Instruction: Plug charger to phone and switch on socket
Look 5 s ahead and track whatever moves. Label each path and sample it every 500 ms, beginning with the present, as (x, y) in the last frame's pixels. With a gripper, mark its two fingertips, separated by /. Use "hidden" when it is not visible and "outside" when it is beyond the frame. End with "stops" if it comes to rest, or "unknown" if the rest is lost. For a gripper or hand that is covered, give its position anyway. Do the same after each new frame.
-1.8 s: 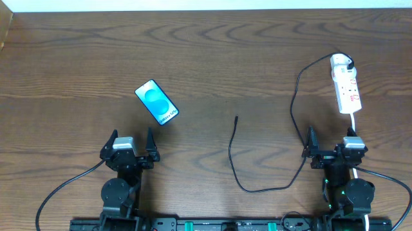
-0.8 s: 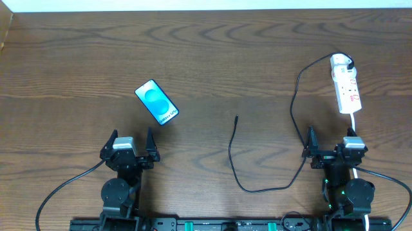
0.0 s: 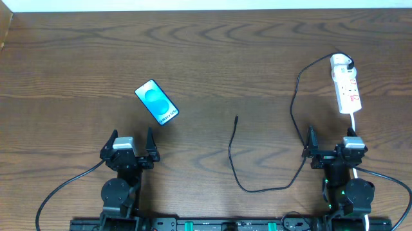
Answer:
robot's left gripper: (113, 130)/(145, 129) (113, 130)/(145, 129) (113, 130)/(145, 129) (113, 130)/(145, 129) (112, 130)/(145, 129) (111, 129)/(144, 127) (101, 122)/(137, 120) (98, 88)/(136, 87) (101, 52)/(137, 47) (119, 63)/(138, 61) (114, 79)/(145, 64)

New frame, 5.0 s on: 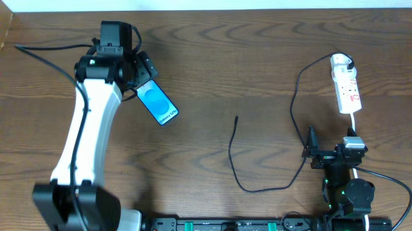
robot's left gripper: (114, 79)/(145, 64) (129, 100)/(154, 85) (136, 100)/(160, 87) (138, 99)/(163, 85) (138, 99)/(162, 85) (138, 99)/(162, 85) (138, 103)/(162, 89) (139, 104)/(162, 90) (139, 103)/(162, 89) (140, 106)/(164, 92) (142, 106)/(164, 92)

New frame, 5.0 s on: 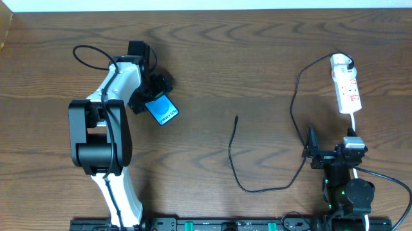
robot's left gripper: (142, 106)/(164, 92) (141, 109)/(164, 95) (142, 110)/(162, 97) (140, 110)/(161, 98) (139, 110)/(162, 97) (139, 111)/(162, 98) stops

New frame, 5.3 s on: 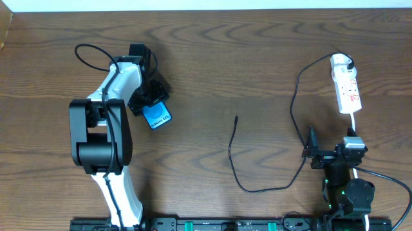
blue-screen smartphone: (153, 106) (153, 106) (153, 106) (152, 106) (150, 104) (163, 93) (186, 75) (198, 69) (201, 69) stops
robot's left gripper: (141, 110)/(160, 101) (142, 110)/(159, 101) (142, 110)/(159, 101) (141, 110)/(159, 101) (139, 108)/(157, 98) (148, 99)/(166, 88) (184, 77)/(194, 61) (197, 77)/(200, 55) stops

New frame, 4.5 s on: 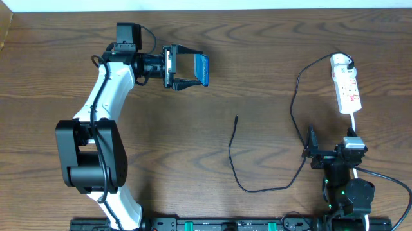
blue-screen smartphone: (202, 69) (202, 69) (201, 69) (201, 69) (199, 54) (195, 41) (196, 41) (196, 40) (202, 40) (216, 45) (230, 50)
robot's left gripper: (200, 78)/(201, 54) (200, 78)/(201, 54) (200, 78)/(201, 54) (200, 78)/(201, 54) (198, 62)/(200, 40) (194, 49)/(196, 28) (193, 48)/(196, 28) (192, 47)/(195, 27) (200, 48)/(205, 28) (212, 52)/(218, 31) (228, 58)/(233, 37)
robot's right gripper: (311, 128)/(347, 128) (311, 128)/(347, 128) (311, 128)/(347, 128) (311, 128)/(347, 128) (316, 125)/(354, 127) (332, 118)/(374, 124) (318, 60)/(359, 51) (269, 39)/(286, 27) (231, 60)/(248, 50) (229, 62)/(251, 52) (225, 64)/(246, 54)

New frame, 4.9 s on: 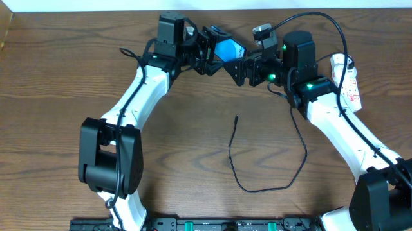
blue-screen smartphone: (228, 49) (237, 51) (242, 51) (242, 52) (243, 54) (260, 45) (259, 35) (238, 35) (233, 37) (232, 40) (230, 39)
robot's left gripper: (226, 57)/(231, 36) (235, 60)/(241, 39) (239, 61)/(245, 39) (240, 61)/(246, 40) (241, 62)/(247, 41) (239, 56)/(247, 30) (221, 39)/(226, 13) (220, 36)/(223, 9) (229, 38)/(233, 15) (230, 31)/(231, 22) (230, 26)/(230, 25)
robot's right gripper: (224, 64)/(247, 54) (228, 62)/(247, 54) (231, 61)/(249, 54) (234, 60)/(244, 56) (242, 57)/(243, 57) (254, 50)/(254, 50) (265, 36)/(265, 36) (238, 37)/(238, 37) (235, 38)/(235, 38) (230, 40)/(230, 40) (229, 40)/(229, 40)

